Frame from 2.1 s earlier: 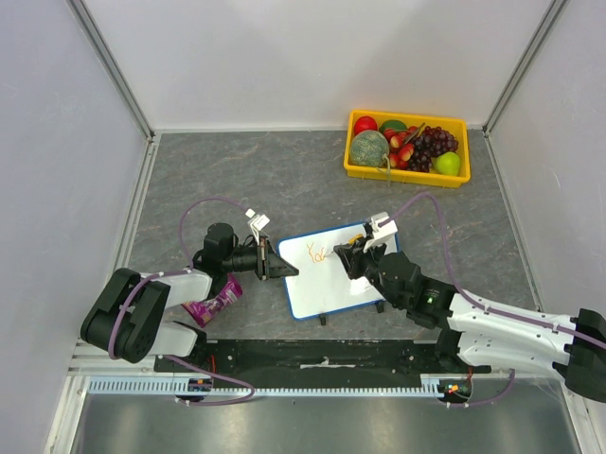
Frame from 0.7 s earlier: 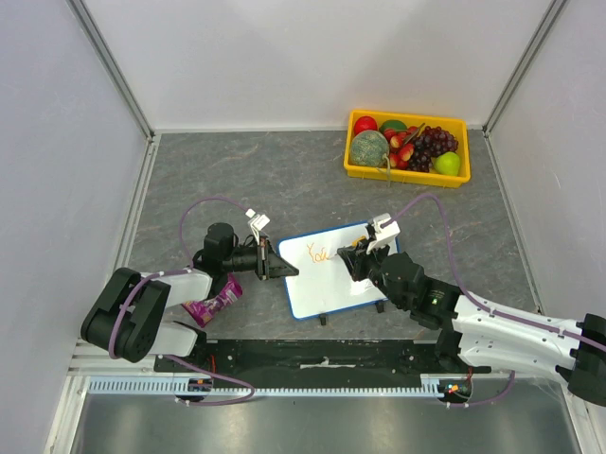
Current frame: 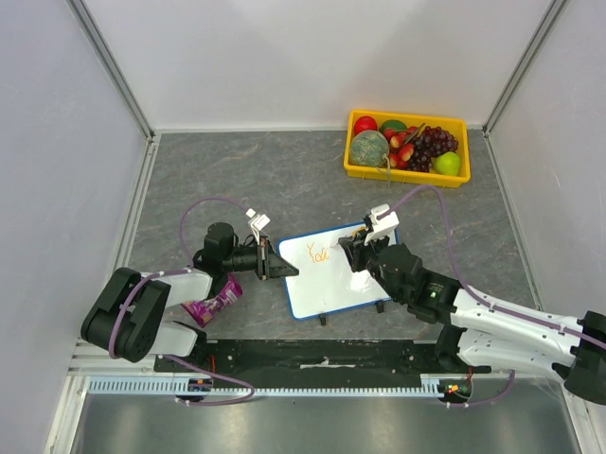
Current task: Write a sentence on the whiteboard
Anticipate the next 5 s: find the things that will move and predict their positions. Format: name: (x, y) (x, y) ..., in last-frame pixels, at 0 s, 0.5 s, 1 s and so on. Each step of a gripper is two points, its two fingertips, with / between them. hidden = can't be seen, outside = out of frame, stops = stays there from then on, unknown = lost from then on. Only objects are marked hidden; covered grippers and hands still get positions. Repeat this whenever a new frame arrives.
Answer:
orange and white marker: (348, 238) (348, 238) (350, 239) (351, 239) (352, 238) (354, 240) (356, 243) (355, 241) (357, 237) stops
robot's right gripper: (343, 237)/(344, 236) (343, 236)/(345, 236) (343, 242)/(344, 241) (346, 240)/(348, 239) (347, 238)/(349, 237) (350, 240)/(351, 239) (351, 245)/(353, 245) (351, 240)/(352, 239) stops

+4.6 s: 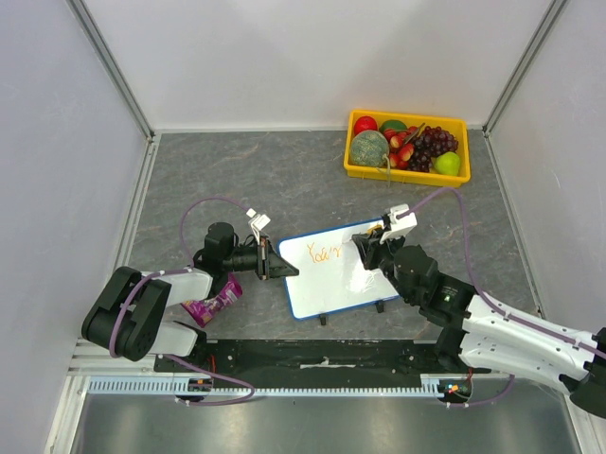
orange and white marker: (362, 234) (361, 241) (361, 242) (364, 239) (363, 237) (363, 240) (365, 243) (368, 238) (374, 227) stops
robot's right gripper: (356, 234)/(358, 234) (355, 241)/(357, 240) (355, 242)/(356, 242) (359, 240)/(361, 239) (356, 236)/(358, 236) (355, 242)/(357, 242) (360, 245)/(362, 245) (363, 240)/(365, 240) (370, 224)/(372, 223) stops

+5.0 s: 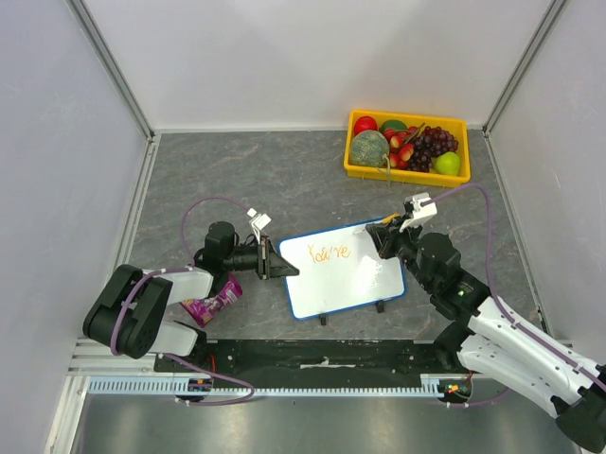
orange and white marker: (376, 224) (378, 226) (380, 230) (382, 237) (382, 241) (383, 236) (385, 231) (385, 233) (386, 240) (387, 234) (386, 230)
robot's right gripper: (370, 224)/(372, 224) (372, 225)/(374, 225) (373, 230)/(375, 229) (375, 238)/(376, 238) (375, 242)/(377, 242) (377, 237)/(378, 237) (379, 232)/(381, 232) (379, 233)/(380, 233) (380, 241)/(382, 241) (381, 236)/(383, 236) (377, 231)/(379, 230)

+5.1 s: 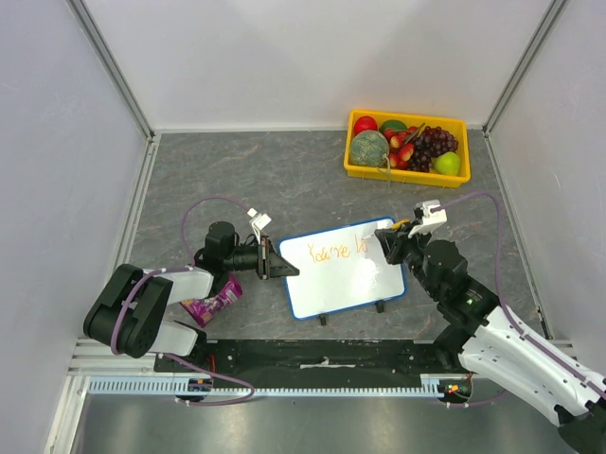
orange and white marker: (385, 229) (389, 230) (390, 234) (392, 237) (393, 237) (393, 231) (392, 227) (396, 226) (396, 229) stops
robot's right gripper: (379, 229)/(381, 229) (383, 230)/(385, 230) (384, 234)/(385, 234) (388, 241)/(390, 241) (387, 238)/(389, 238) (387, 230)/(389, 230) (385, 227)/(387, 226) (390, 227)/(392, 226) (389, 231)/(391, 231) stops

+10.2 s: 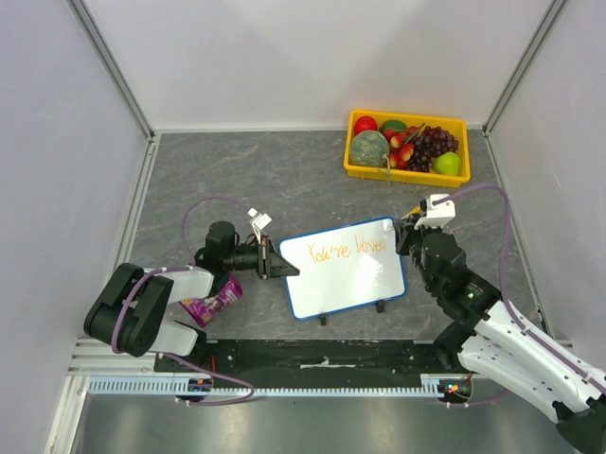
orange and white marker: (402, 220) (402, 217) (401, 221) (402, 227) (404, 230) (406, 232) (404, 225) (379, 227) (362, 243) (344, 258) (332, 269)
robot's right gripper: (398, 220)/(400, 220) (396, 216)/(398, 216) (396, 221)/(398, 221) (396, 226)/(398, 226) (398, 233)/(400, 233) (400, 232)/(402, 231) (397, 225)/(399, 224) (368, 227)/(369, 226) (327, 265)/(329, 264) stops

